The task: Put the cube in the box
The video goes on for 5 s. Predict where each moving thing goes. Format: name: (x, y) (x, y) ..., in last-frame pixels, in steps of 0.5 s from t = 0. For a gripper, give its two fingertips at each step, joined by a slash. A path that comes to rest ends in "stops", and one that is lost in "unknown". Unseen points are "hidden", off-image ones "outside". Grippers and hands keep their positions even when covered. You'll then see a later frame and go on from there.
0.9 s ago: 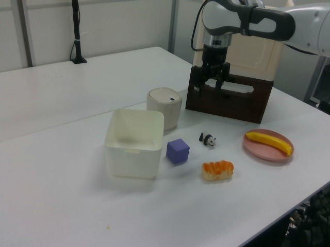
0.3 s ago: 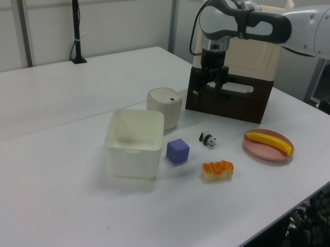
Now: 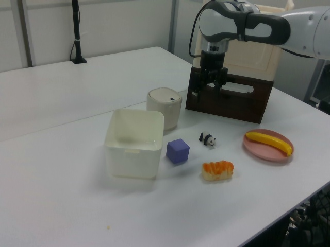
purple cube: (178, 151) (178, 151) (178, 151) (178, 151) (178, 151) (178, 151) (179, 151) (191, 137) (184, 122) (156, 140) (138, 152)
gripper: (215, 97)/(197, 102) (210, 105)/(194, 111) (194, 121)/(182, 130) (185, 126)/(173, 136) (185, 142)/(172, 148) (184, 146)/(171, 151) (184, 148)/(172, 154) (201, 137)/(193, 141) (190, 111)/(183, 113) (159, 114)/(146, 115) (160, 117)/(142, 117)

